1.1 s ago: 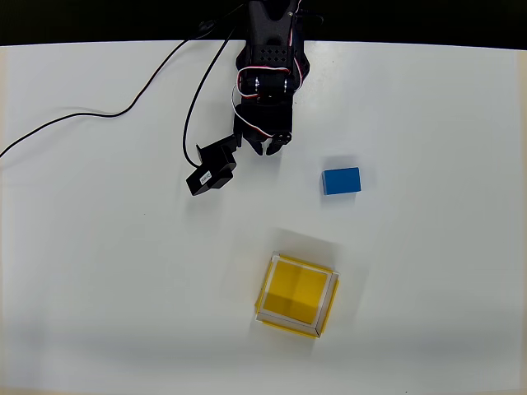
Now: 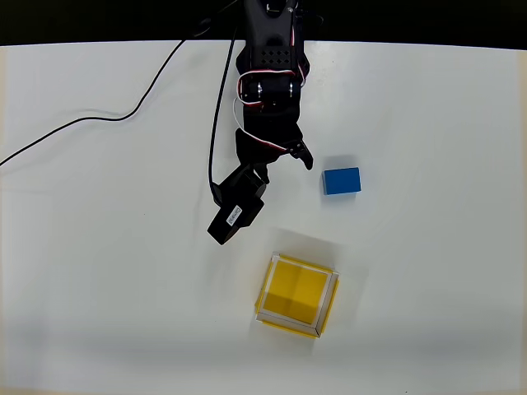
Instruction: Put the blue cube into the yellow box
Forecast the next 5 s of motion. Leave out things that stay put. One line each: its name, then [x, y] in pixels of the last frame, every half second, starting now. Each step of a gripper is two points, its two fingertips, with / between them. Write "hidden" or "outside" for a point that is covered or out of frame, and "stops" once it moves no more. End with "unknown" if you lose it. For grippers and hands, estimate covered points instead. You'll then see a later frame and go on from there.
blue cube: [341, 181] [341, 181] [341, 181] hidden hidden [341, 181] hidden hidden hidden [345, 199] [347, 244]
gripper: [268, 182]/[303, 173] [291, 212]/[325, 186] [333, 219]/[360, 187] [339, 201]/[370, 159] [332, 195]/[354, 149] [330, 197]/[350, 152] [333, 195]/[349, 157] [332, 192]/[345, 161] [338, 197]/[346, 178] [337, 208]/[345, 189] [338, 261]/[350, 244]

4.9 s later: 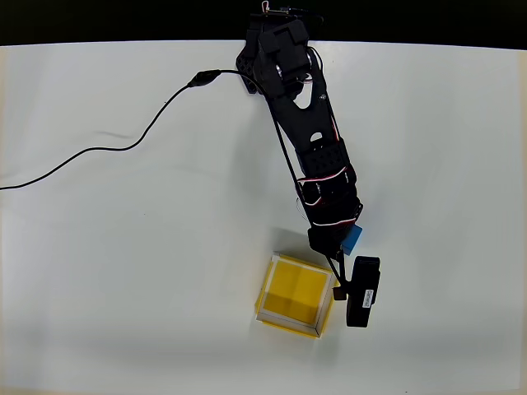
blue cube: [346, 236] [351, 277] [323, 305] [301, 313] [293, 307] [297, 307] [300, 308] stops
gripper: [338, 252]/[349, 234] [341, 290]/[355, 274] [304, 330]/[325, 320] [289, 327]/[311, 319] [281, 318]/[302, 312] [286, 311]/[307, 304] [292, 317]/[318, 307] [292, 301]/[311, 295] [256, 223]/[258, 222] [258, 189]/[258, 189] [261, 153]/[261, 153]

